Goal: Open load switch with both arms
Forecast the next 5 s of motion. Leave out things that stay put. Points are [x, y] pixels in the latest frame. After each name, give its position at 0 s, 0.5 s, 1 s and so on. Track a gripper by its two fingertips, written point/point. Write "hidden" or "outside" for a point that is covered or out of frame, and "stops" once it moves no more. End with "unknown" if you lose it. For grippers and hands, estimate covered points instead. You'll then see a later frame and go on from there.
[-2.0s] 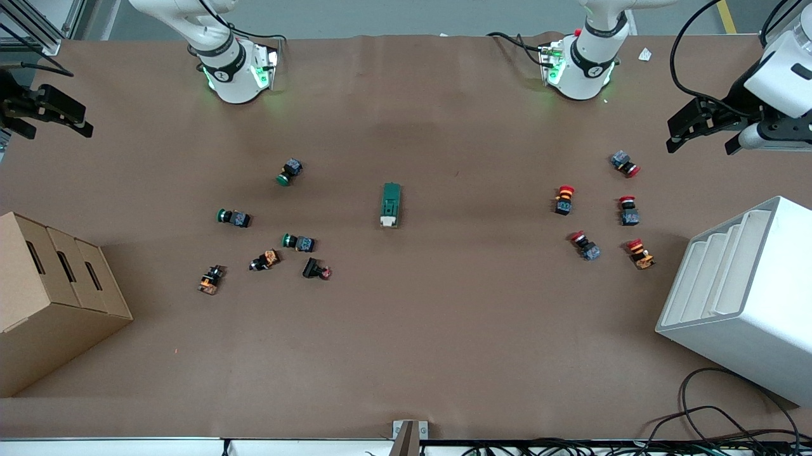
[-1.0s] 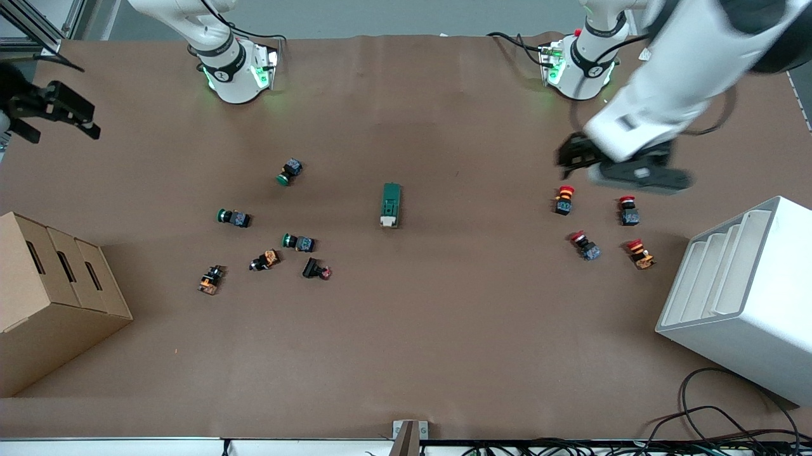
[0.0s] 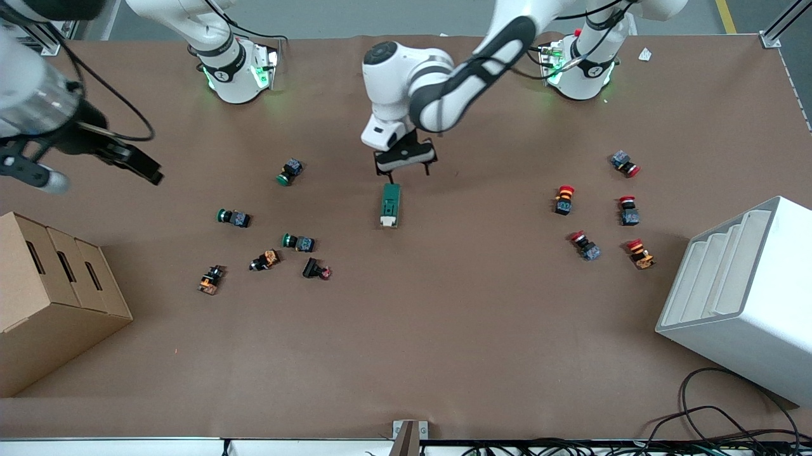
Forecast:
robot's left gripper: [393, 181]/[426, 173] [375, 166]/[404, 162] [382, 175]/[412, 173] [380, 183]/[410, 182] [374, 190]/[404, 189] stops
robot's right gripper: [118, 160]/[160, 179] [193, 161]/[224, 193] [283, 179]/[300, 217] [346, 210]/[358, 244] [369, 200]/[380, 232] [374, 195]/[384, 226] [375, 180]/[385, 211] [377, 166]/[388, 197] [379, 158]/[391, 188] [376, 162]/[389, 192] [285, 199]/[314, 228]

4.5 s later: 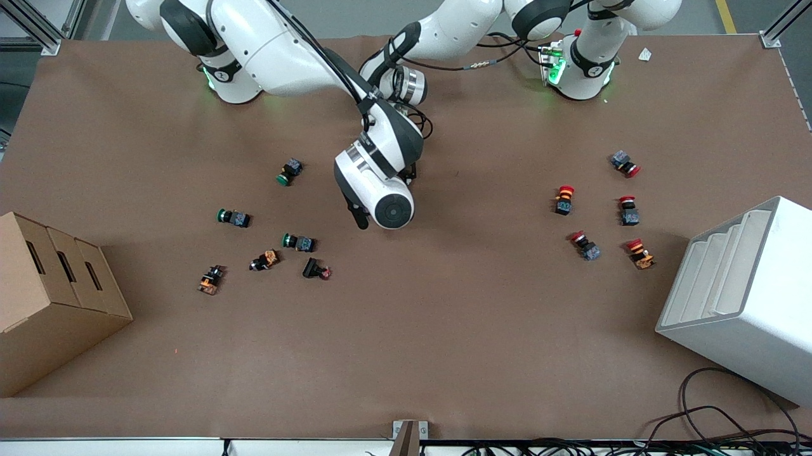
robot's left gripper: [373, 192]/[404, 193] [373, 192]/[404, 193] [373, 192]/[404, 193] [372, 186]/[403, 186] [375, 188]/[408, 180] [395, 220]/[431, 206] [438, 235]/[480, 221] [482, 236]/[528, 223] [538, 225]/[591, 218] [600, 204]/[658, 203] [653, 185]/[712, 187]
robot's right gripper: [375, 163]/[389, 192] [277, 201]/[308, 229] [141, 234]/[184, 250] [53, 231]/[104, 237] [21, 214]/[76, 218] [7, 170]/[64, 175] [3, 142]/[61, 147] [4, 130]/[61, 135] stops

